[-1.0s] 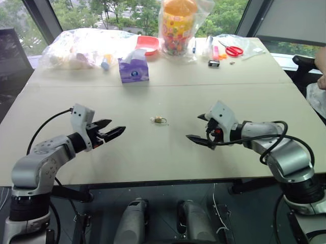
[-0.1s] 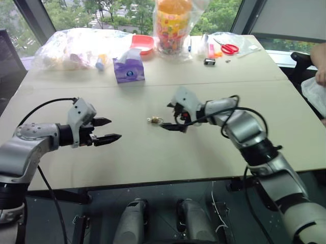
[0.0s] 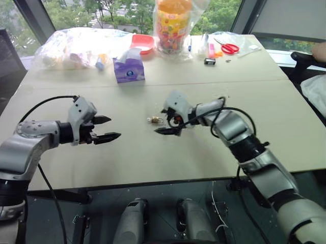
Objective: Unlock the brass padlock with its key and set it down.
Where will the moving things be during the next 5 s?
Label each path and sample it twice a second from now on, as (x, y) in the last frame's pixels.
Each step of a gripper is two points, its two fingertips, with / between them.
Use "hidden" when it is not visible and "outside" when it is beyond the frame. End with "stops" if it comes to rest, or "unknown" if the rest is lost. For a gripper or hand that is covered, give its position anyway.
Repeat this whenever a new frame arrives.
brass padlock: (157, 120) (155, 120) (153, 121) (154, 88) (156, 89) (154, 91) (156, 96) (157, 100) (155, 102) (154, 97) (154, 94)
small silver key: (149, 119) (148, 120) (146, 120) (146, 86) (147, 86) (146, 88) (148, 92) (149, 98) (147, 100) (145, 96) (145, 93)
left gripper: (112, 119)/(121, 134) (114, 125)/(126, 139) (116, 116)/(128, 128) (138, 97)/(147, 100) (141, 90)/(145, 90) (143, 89)/(145, 90) (148, 91)/(149, 93) (149, 97)/(150, 98) (151, 98)/(152, 100) (146, 97)/(149, 102) (146, 97)/(150, 101)
right gripper: (161, 112)/(154, 131) (155, 114)/(149, 130) (151, 118)/(149, 124) (152, 83)/(150, 93) (153, 83)/(151, 93) (152, 85)/(150, 95) (154, 90)/(151, 99) (154, 95)/(152, 104) (153, 97)/(150, 106) (152, 92)/(149, 101) (151, 89)/(149, 99)

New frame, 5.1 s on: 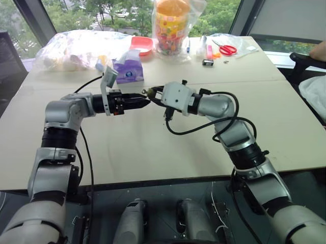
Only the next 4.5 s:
brass padlock: (154, 93) (152, 99) (152, 99) (154, 97) (156, 97) (157, 97) (157, 98) (157, 99) (159, 99) (167, 109)
small silver key: (145, 92) (143, 96) (144, 97) (145, 96) (147, 95) (148, 96) (148, 97) (149, 97) (152, 97) (160, 108)
left gripper: (147, 97)/(151, 101) (144, 90)/(148, 95) (148, 95)/(150, 99) (151, 95)/(152, 97) (152, 94)/(153, 97) (153, 95)/(154, 98) (153, 96)/(155, 99) (153, 96)/(155, 99) (155, 96)/(158, 98) (164, 106)/(166, 108)
right gripper: (151, 88)/(149, 98) (150, 93)/(147, 102) (149, 94)/(147, 103) (156, 90)/(151, 111) (166, 84)/(156, 110) (176, 77)/(160, 99) (178, 76)/(161, 96) (176, 78)/(161, 99) (177, 89)/(164, 108) (200, 111)/(189, 131)

